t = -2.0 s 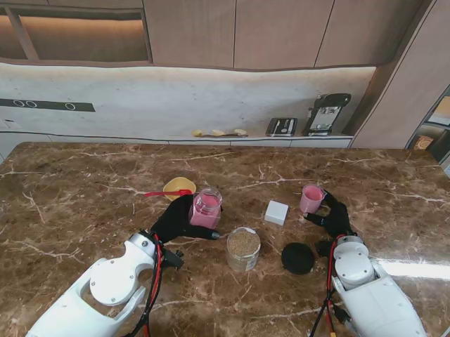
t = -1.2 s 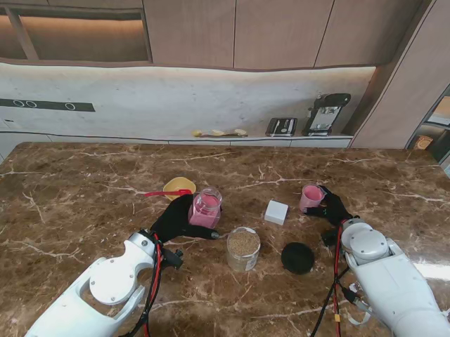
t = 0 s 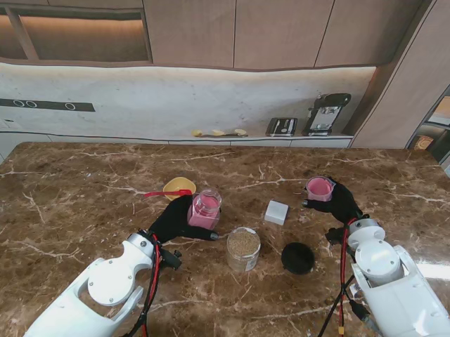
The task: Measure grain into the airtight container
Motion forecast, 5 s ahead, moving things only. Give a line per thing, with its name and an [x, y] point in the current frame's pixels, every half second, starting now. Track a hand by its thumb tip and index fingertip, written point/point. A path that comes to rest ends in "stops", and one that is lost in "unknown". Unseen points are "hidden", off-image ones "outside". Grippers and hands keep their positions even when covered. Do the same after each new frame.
clear square jar with pink contents: [205, 210] [211, 213] [216, 213] [217, 213] [218, 213] [217, 214] [216, 215] [216, 216] stops
small pink measuring cup: [319, 192] [311, 172] [279, 170] [264, 179] [250, 187] [246, 190] [243, 193] [240, 196] [236, 197] [232, 199] [230, 200]
left robot hand: [217, 237]/[199, 195] [221, 239]/[205, 197] [226, 240]/[210, 197] [227, 240]/[212, 197] [229, 239]/[213, 197] [227, 241]/[213, 197] [226, 242]/[212, 198] [225, 243]/[212, 199] stops
right robot hand: [304, 204]/[311, 181] [293, 185]/[307, 158] [262, 189]/[281, 154] [249, 201]/[261, 162] [238, 212]/[243, 169] [238, 214]/[238, 172] [238, 215]/[233, 174] [238, 216]/[228, 177] [237, 215]/[223, 179] [236, 213]/[218, 181] [235, 212]/[216, 181]

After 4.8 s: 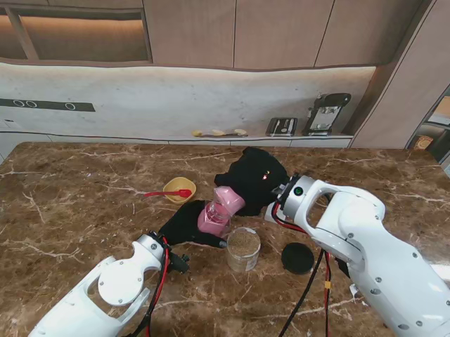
right robot hand: [236, 213]/[216, 182] [235, 211]/[215, 180] [235, 209]/[214, 178] [236, 207]/[215, 177] [237, 206]/[216, 176] stops

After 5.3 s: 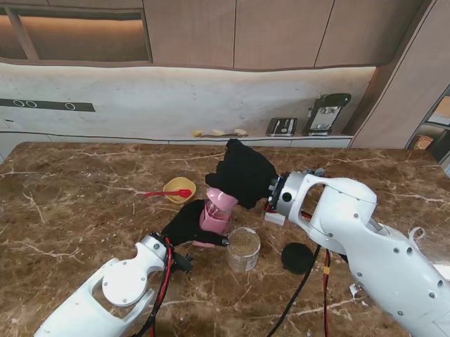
clear square jar with pink contents: [216, 218] [215, 218] [215, 218] [215, 218] [217, 215] [219, 211] [221, 207] [219, 205] stops
small pink measuring cup: [223, 198] [223, 198] [223, 199] [225, 198] [233, 190] [248, 177] [264, 165] [293, 173] [314, 192] [315, 202] [315, 203]
left robot hand: [227, 242]/[211, 201] [227, 243]/[210, 201] [227, 243]/[210, 201] [227, 243]/[210, 202] [229, 240]/[211, 199] [231, 237]/[213, 195] [234, 234]/[214, 191] [233, 233]/[211, 190] [231, 233]/[210, 190] stops
right robot hand: [236, 202]/[207, 180] [236, 202]/[207, 181] [236, 202]/[207, 181] [236, 203]/[208, 180] [237, 202]/[219, 172] [243, 194]/[238, 160] [248, 186]/[257, 147] [274, 188]/[286, 161] [296, 200]/[302, 186] [298, 206]/[301, 194] [298, 208]/[301, 193]

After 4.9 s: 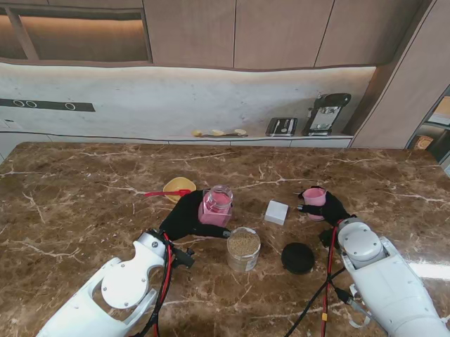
small pink measuring cup: [315, 204] [315, 203] [320, 202] [324, 203] [325, 204] [325, 204] [325, 204] [325, 204] hidden hidden [325, 204]
right robot hand: [298, 208]/[300, 194] [300, 209]/[302, 191] [305, 211]/[309, 189] [312, 213]/[318, 187] [318, 216]/[329, 182] [330, 215]/[338, 175] [325, 200]/[326, 157] [304, 199]/[296, 167] [289, 206]/[276, 179] [278, 219]/[261, 192] [280, 227]/[265, 197]

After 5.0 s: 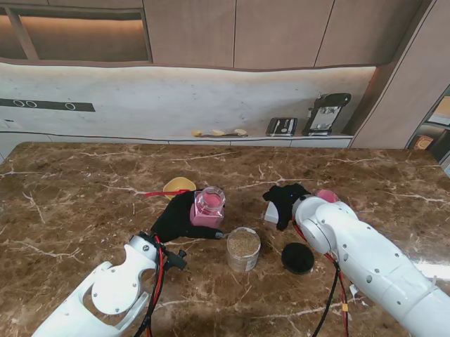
white square lid: [276, 213] [276, 213] [276, 212] [274, 211] [275, 210] [276, 197] [278, 183] [273, 169] [248, 173] [232, 182] [221, 191]
right robot hand: [280, 227]/[265, 197] [278, 228]/[266, 199] [277, 224]/[266, 197] [277, 223]/[265, 197] [279, 222]/[268, 196] [280, 210]/[270, 183] [280, 199]/[271, 167] [275, 187]/[264, 152] [252, 192]/[236, 155] [238, 202]/[219, 163] [227, 211]/[206, 172]

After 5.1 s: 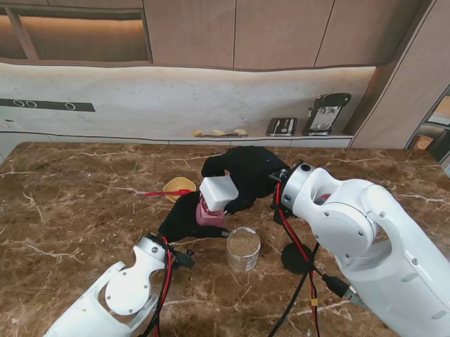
white square lid: [219, 192] [216, 195] [213, 197] [211, 195] [210, 190] [212, 189] [214, 189] [215, 189] stops
left robot hand: [228, 234]/[208, 190] [229, 232]/[207, 189] [228, 231]/[206, 189] [227, 229]/[205, 187] [226, 225]/[203, 185] [229, 224]/[205, 185] [231, 224]/[207, 185] stops
right robot hand: [226, 212]/[204, 174] [224, 214]/[201, 177] [221, 215]/[199, 178] [215, 214]/[199, 176] [206, 211]/[200, 171] [203, 210]/[202, 170] [200, 209]/[200, 170] [201, 206]/[198, 163] [205, 197]/[198, 153] [240, 187]/[202, 165] [236, 195]/[193, 184]

